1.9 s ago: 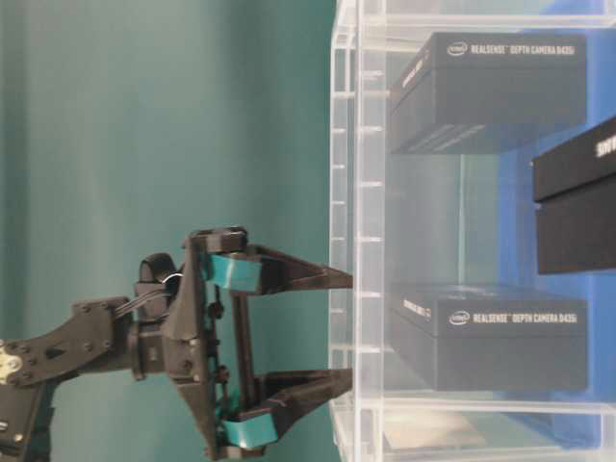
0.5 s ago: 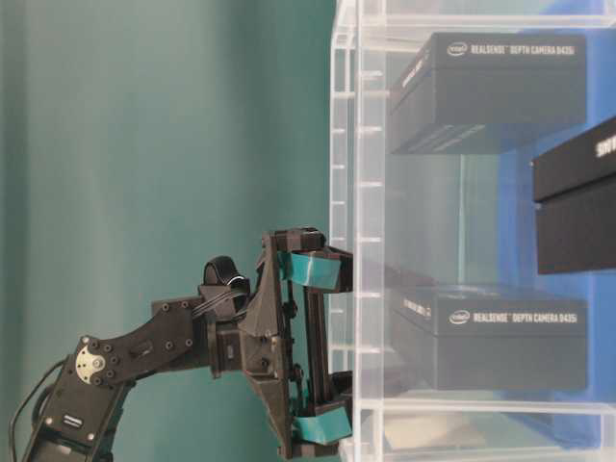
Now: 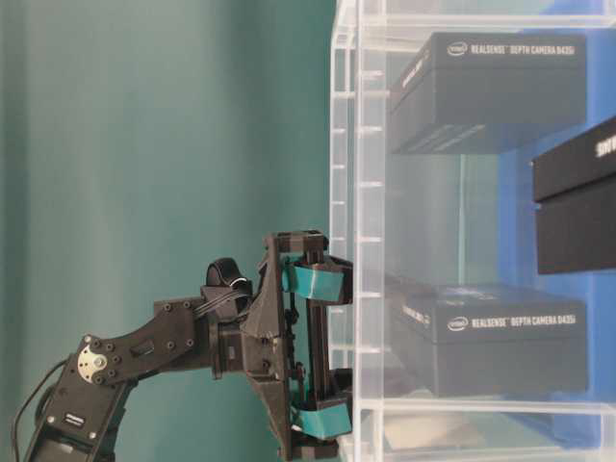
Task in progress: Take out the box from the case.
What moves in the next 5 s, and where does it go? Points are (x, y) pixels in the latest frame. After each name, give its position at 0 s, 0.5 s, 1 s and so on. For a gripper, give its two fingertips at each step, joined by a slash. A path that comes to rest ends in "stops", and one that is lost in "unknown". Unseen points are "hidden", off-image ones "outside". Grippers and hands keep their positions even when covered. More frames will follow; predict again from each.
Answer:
black RealSense box: (492, 339) (494, 338) (439, 332) (335, 330) (227, 342) (185, 350) (186, 351) (186, 351) (188, 352) (187, 391) (172, 453)
left gripper: (436, 291)/(437, 368) (436, 288)/(437, 366) (384, 281)/(375, 365) (288, 280)/(276, 368) (185, 292)/(172, 382) (147, 299)/(137, 389) (147, 300)/(137, 390) (147, 300)/(137, 390) (147, 301)/(137, 391) (140, 326)/(128, 420) (108, 394)/(94, 460)

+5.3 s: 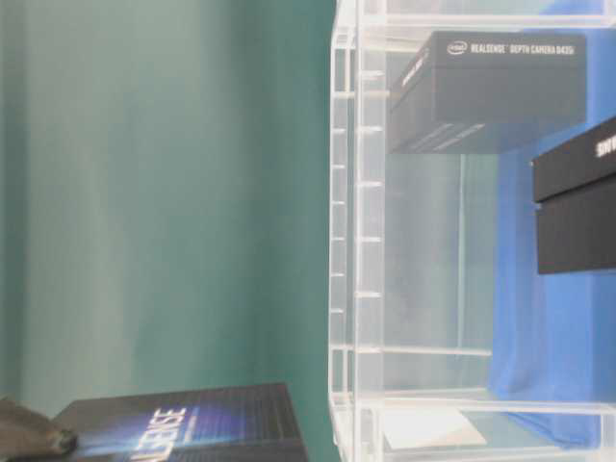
black RealSense box: (164, 460) (410, 460) (575, 460) (614, 460) stops
left gripper: (75, 442)/(63, 460) (310, 430)/(295, 460) (519, 456)/(502, 460) (591, 460)/(570, 460) (601, 460)/(579, 460) (599, 460)/(582, 460) (401, 448)/(383, 460) (297, 459)/(278, 460) outside outside outside

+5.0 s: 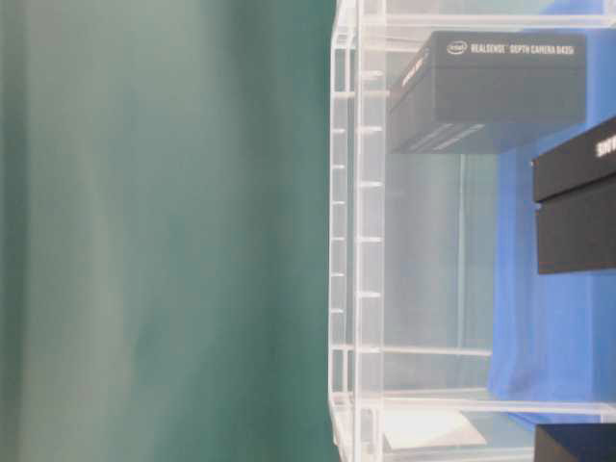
right gripper: outside outside outside (274, 0)/(287, 0) (286, 107)/(298, 47) (293, 146)/(303, 61) (294, 145)/(303, 61) (294, 145)/(303, 61) (297, 144)/(307, 59) (340, 143)/(346, 57) (396, 139)/(401, 53)

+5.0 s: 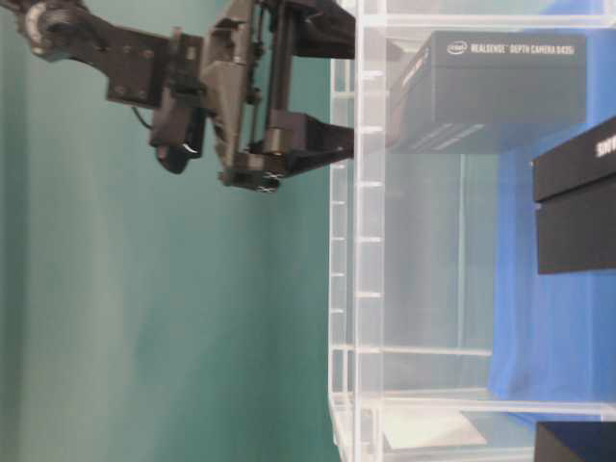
black RealSense box: (489, 93) (489, 99) (489, 100) (489, 95) (485, 91) (456, 87) (383, 68) (307, 56) (263, 47) (244, 43) (244, 43)
right gripper: (398, 139)/(404, 53) (422, 148)/(429, 63) (432, 151)/(440, 67) (437, 143)/(441, 66) (431, 139)/(435, 63) (398, 138)/(401, 57) (330, 117)/(331, 35) (254, 111)/(254, 27) (213, 102)/(212, 18) (195, 98)/(193, 13) (195, 98)/(193, 13)

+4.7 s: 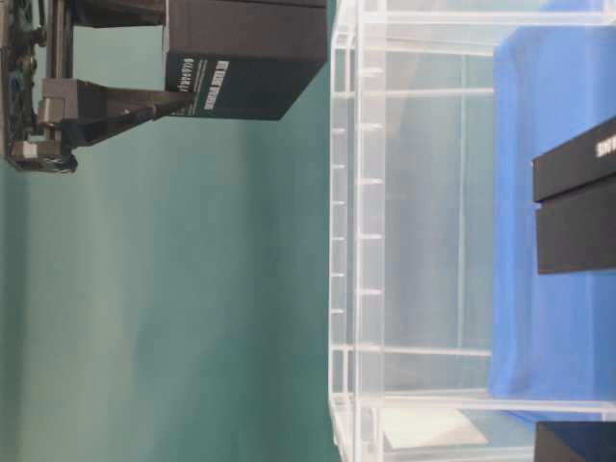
black RealSense box: (244, 43) (244, 43) (244, 43) (232, 22) (220, 0) (181, 0) (252, 0) (372, 0) (571, 0) (606, 0) (614, 0)
right gripper: (195, 98)/(193, 13) (195, 98)/(193, 13) (195, 98)/(193, 13) (176, 76)/(174, 7) (157, 54)/(154, 0) (110, 10)/(108, 0) (184, 0)/(182, 0) (312, 0)/(310, 0) (522, 0)/(522, 0) (558, 0)/(563, 0) (572, 0)/(579, 0)

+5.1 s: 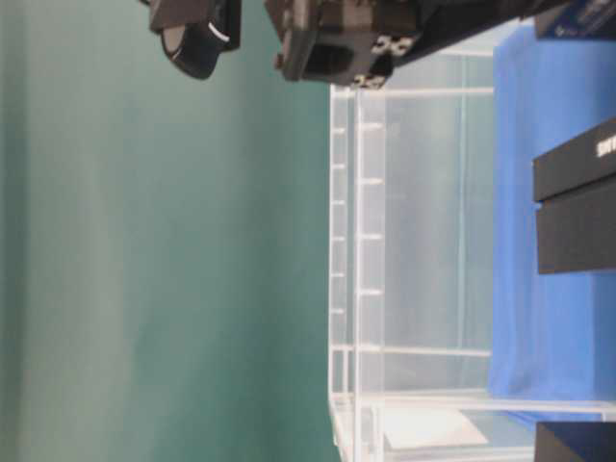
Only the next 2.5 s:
right gripper: (576, 0)/(582, 0) (570, 0)/(579, 0) (385, 0)/(391, 0) outside outside outside

